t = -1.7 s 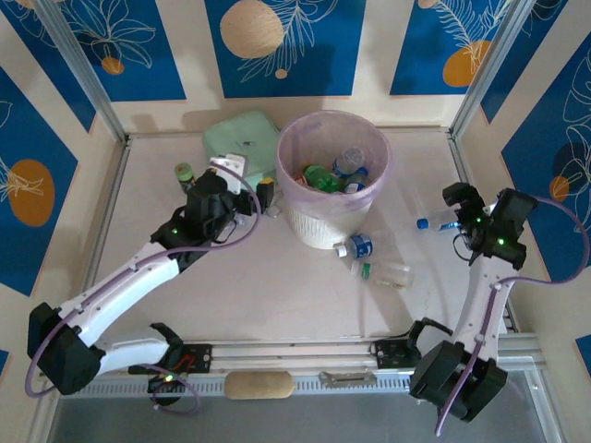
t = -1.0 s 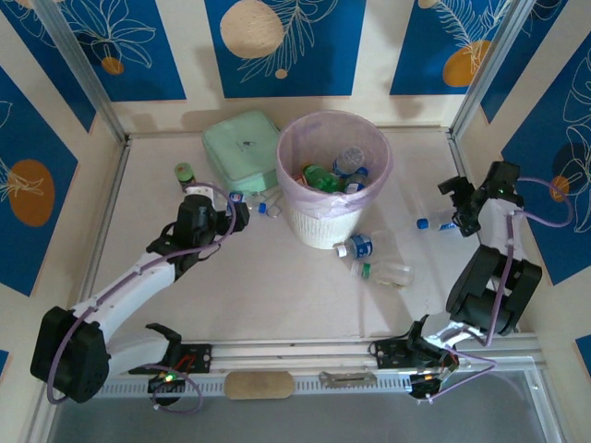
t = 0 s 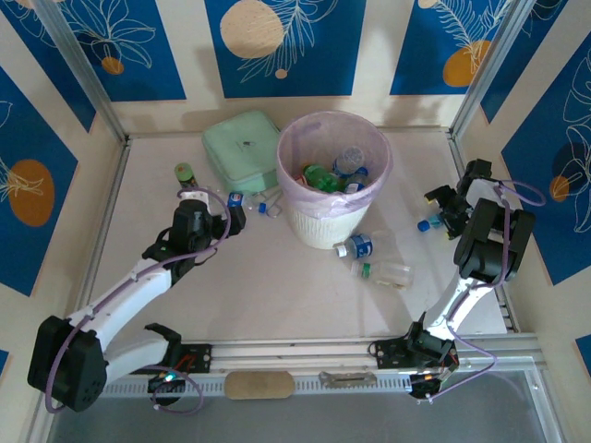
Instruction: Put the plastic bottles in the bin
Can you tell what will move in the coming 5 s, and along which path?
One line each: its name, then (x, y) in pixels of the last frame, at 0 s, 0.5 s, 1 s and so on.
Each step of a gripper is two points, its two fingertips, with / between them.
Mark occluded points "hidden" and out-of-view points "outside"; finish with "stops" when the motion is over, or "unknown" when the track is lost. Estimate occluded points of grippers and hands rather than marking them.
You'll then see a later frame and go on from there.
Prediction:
blue-capped bottle with red label: (445, 217) (445, 211) (447, 196) (409, 138) (363, 100) (315, 133) (310, 154) (304, 164) stops
robot's left gripper: (207, 216)/(237, 210) (206, 215)/(236, 208) (211, 214)/(240, 206) (218, 212)/(244, 201) (229, 213)/(251, 201) (231, 214)/(252, 202) (230, 215)/(252, 205) (222, 217)/(247, 208) (203, 197)/(230, 188) (200, 197)/(227, 187) (205, 206)/(232, 198)
robot's right gripper: (431, 206)/(447, 232) (433, 213)/(444, 231) (436, 193)/(445, 207) (429, 125)/(440, 138) (342, 103)/(357, 106) (302, 146)/(317, 144) (306, 158)/(324, 156) (300, 153)/(333, 150) (336, 148)/(370, 148) (399, 169)/(429, 184) (411, 180)/(436, 201)

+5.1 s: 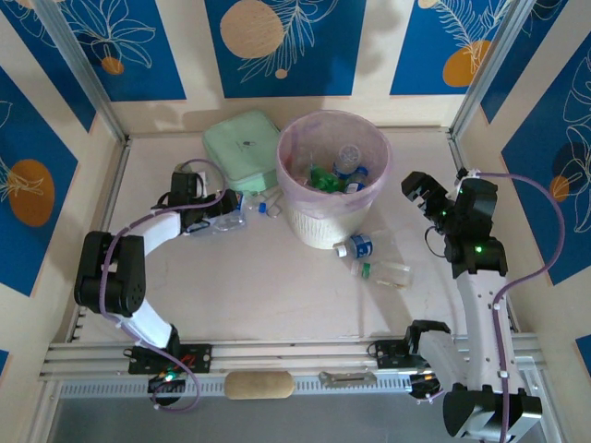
clear bottle with white cap: (217, 224) (223, 246) (238, 272) (248, 289) (245, 288) (244, 288) (246, 286) (258, 255) (284, 190) (309, 125) (325, 125)
robot's left gripper: (206, 208)/(232, 200) (207, 225)/(233, 216) (222, 246)/(250, 242) (234, 262)/(263, 269) (240, 275)/(268, 289) (235, 278)/(262, 292) (243, 278)/(260, 287) (253, 250)/(267, 257) (268, 173)/(285, 180) (307, 104)/(323, 114) (330, 106)/(344, 114)
robot's right gripper: (412, 180)/(436, 201) (411, 178)/(433, 200) (408, 179)/(429, 201) (407, 179)/(428, 201) (407, 179)/(428, 201) (408, 180)/(429, 202) (408, 180)/(429, 202) (408, 182)/(428, 204) (406, 186)/(426, 209) (406, 190)/(426, 212) (408, 192)/(428, 213)

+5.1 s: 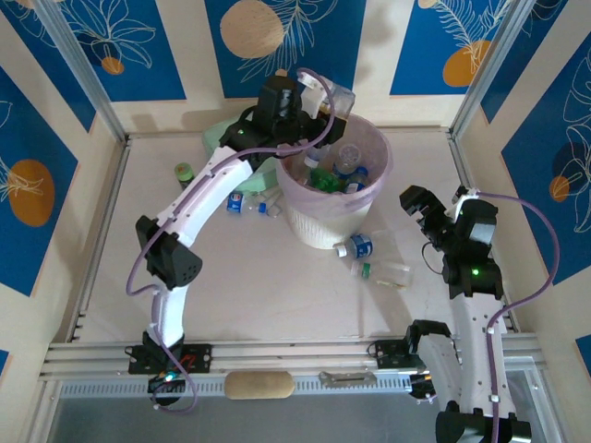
clear bottle with white cap: (328, 125) (333, 150) (338, 171) (342, 176) (346, 181) stops
clear bottle with green band: (382, 272) (382, 272) (382, 272) (382, 272) (382, 272) (382, 272) (383, 275) (386, 278) (397, 237) (401, 167) (373, 134)
robot's left gripper: (332, 115)/(345, 123) (325, 144)/(345, 156) (310, 138)/(336, 156) (248, 191)/(280, 201) (227, 216)/(259, 219) (229, 215)/(261, 218) (229, 215)/(261, 218) (228, 215)/(260, 217) (216, 213)/(247, 211) (202, 222)/(230, 212) (204, 224)/(230, 213)
robot's right gripper: (408, 192)/(428, 213) (408, 193)/(427, 215) (409, 203)/(429, 227) (390, 233)/(408, 261) (376, 265)/(392, 294) (389, 258)/(399, 288) (388, 261)/(397, 290) (389, 270)/(397, 288) (399, 220)/(408, 237) (416, 146)/(433, 158) (355, 112)/(373, 118)

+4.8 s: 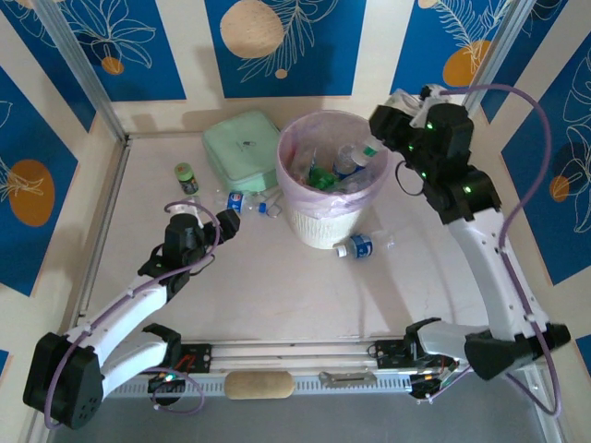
clear bottle with green band: (384, 126) (356, 144) (328, 162) stops
robot's left gripper: (205, 224)/(231, 213) (203, 224)/(229, 214) (203, 226)/(229, 216) (203, 228)/(229, 217) (209, 220)/(235, 209) (228, 193)/(255, 185) (229, 182)/(258, 171) (225, 199)/(250, 179) (227, 213)/(246, 190) (226, 219)/(243, 196) (225, 219)/(238, 202)
robot's right gripper: (381, 111)/(400, 119) (330, 127)/(348, 132) (321, 141)/(339, 147) (318, 128)/(350, 136) (368, 116)/(401, 126) (421, 172)/(448, 192) (414, 214)/(434, 240) (415, 212)/(433, 238) (417, 211)/(435, 236) stops

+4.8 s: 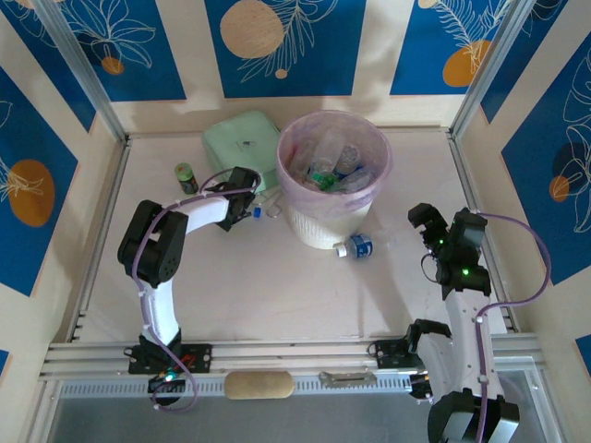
Pepsi bottle: (236, 203) (227, 208) (217, 213) (211, 180) (248, 125) (331, 131) (334, 146) (337, 161) (339, 173) stops
robot's left gripper: (225, 219)/(240, 198) (225, 218)/(235, 205) (215, 218)/(225, 207) (206, 184)/(221, 177) (246, 127)/(263, 127) (321, 130)/(336, 138) (338, 158)/(352, 170) (319, 149)/(350, 172) (245, 160)/(282, 169) (218, 201)/(251, 197) (219, 202)/(251, 198)
robot's right gripper: (419, 212)/(437, 237) (420, 212)/(438, 237) (419, 211)/(437, 237) (413, 210)/(429, 236) (410, 209)/(425, 236) (413, 209)/(428, 235) (413, 209)/(428, 236) (413, 211)/(428, 238) (398, 221)/(414, 247) (369, 234)/(386, 261) (365, 231)/(381, 257)

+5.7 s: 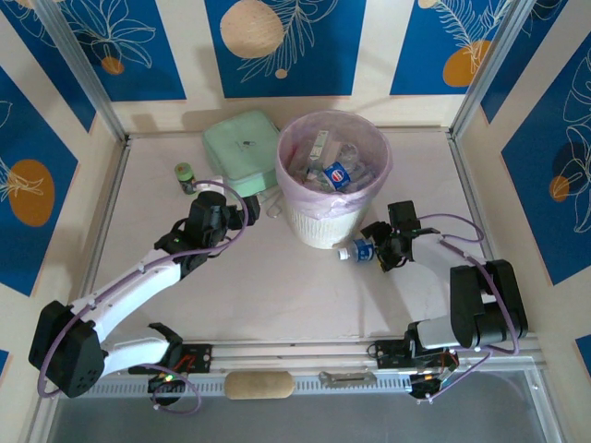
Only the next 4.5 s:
white-capped bottle with blue label: (368, 249) (373, 247) (396, 215) (401, 161) (348, 125) (316, 132) (305, 148) (295, 160) stops
robot's left gripper: (218, 204)/(250, 199) (218, 204)/(250, 199) (211, 204)/(243, 198) (208, 206)/(240, 199) (203, 206)/(235, 197) (200, 207)/(231, 199) (200, 208)/(231, 199) (190, 209)/(222, 200) (174, 204)/(208, 196) (167, 209)/(201, 202)
robot's right gripper: (366, 237)/(379, 259) (369, 237)/(377, 251) (398, 209)/(407, 222) (419, 145)/(434, 155) (329, 105)/(346, 107) (302, 130)/(319, 129) (295, 136)/(321, 134) (334, 132)/(364, 133) (442, 166)/(469, 187) (403, 207)/(431, 220)

